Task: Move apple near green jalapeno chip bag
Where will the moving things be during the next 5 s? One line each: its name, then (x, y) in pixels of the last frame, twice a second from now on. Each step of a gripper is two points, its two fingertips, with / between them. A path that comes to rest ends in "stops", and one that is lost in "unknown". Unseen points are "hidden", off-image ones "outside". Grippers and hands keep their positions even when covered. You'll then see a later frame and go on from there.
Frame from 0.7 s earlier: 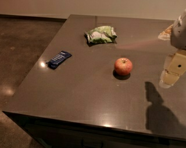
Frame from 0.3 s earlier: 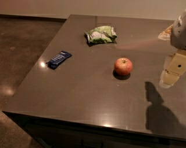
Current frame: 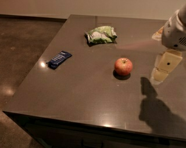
red apple: (123, 67) (123, 67) (123, 67) (123, 67) (123, 67) (123, 67) (121, 63) (119, 57) (119, 49) (118, 44) (116, 43)
robot gripper: (155, 83)/(153, 37) (142, 79)/(144, 40) (132, 77)/(136, 43) (126, 78)/(130, 46) (124, 79)/(127, 48) (122, 76)/(123, 56) (119, 71)/(120, 55) (116, 64)/(118, 50) (115, 56)/(118, 43) (114, 50)/(117, 37) (112, 49)/(115, 37)

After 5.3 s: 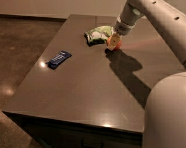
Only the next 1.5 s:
red apple: (114, 43) (112, 43) (111, 43) (110, 44)
robot gripper: (110, 49)/(113, 37) (108, 49)/(111, 37) (107, 49)/(110, 37) (106, 49)/(110, 38)

